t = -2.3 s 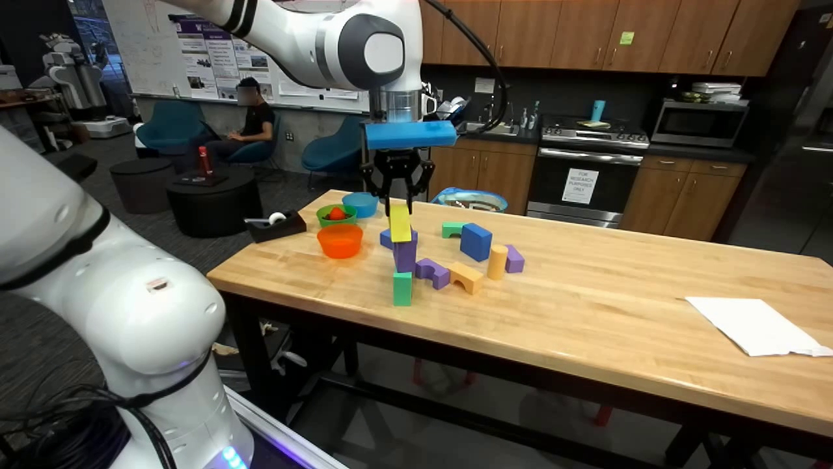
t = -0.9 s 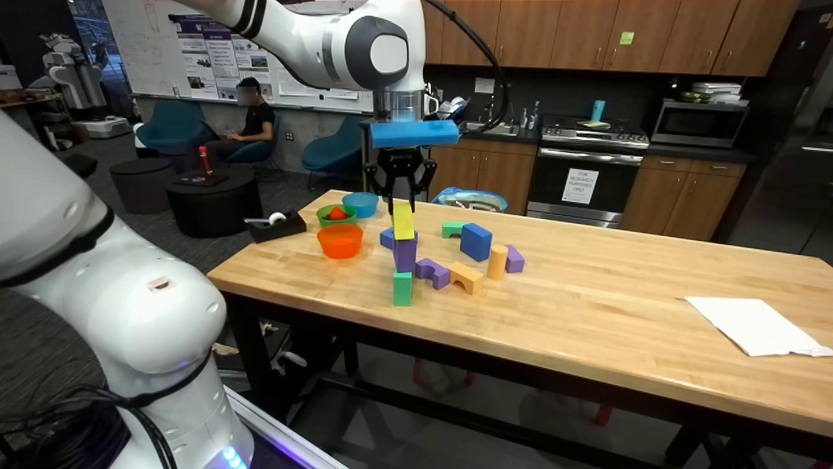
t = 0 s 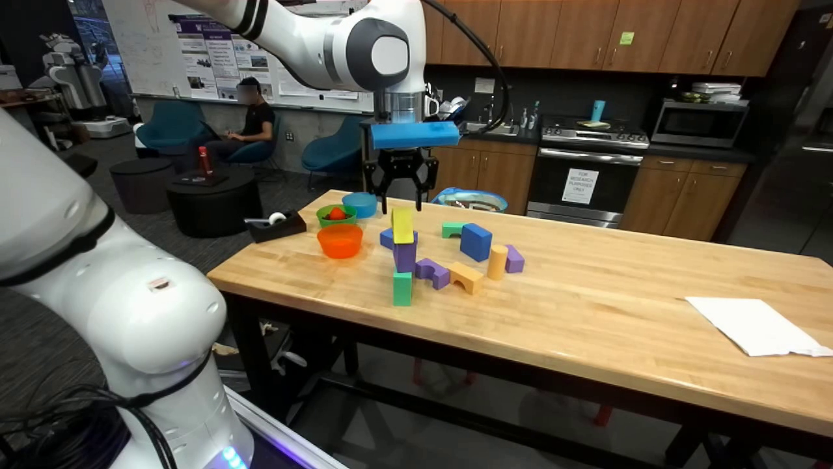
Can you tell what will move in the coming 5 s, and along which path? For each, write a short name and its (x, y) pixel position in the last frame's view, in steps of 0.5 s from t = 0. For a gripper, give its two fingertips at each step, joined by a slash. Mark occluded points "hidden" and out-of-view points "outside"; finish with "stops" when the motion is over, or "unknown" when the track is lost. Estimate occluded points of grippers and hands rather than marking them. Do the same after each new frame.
gripper: (417, 211)/(386, 214) (423, 206)/(381, 209) (429, 188)/(387, 194) (420, 176)/(378, 184) (408, 183)/(370, 197) (401, 195)/(368, 215) (403, 191)/(371, 213) (412, 201)/(377, 221) (423, 208)/(384, 225) stops

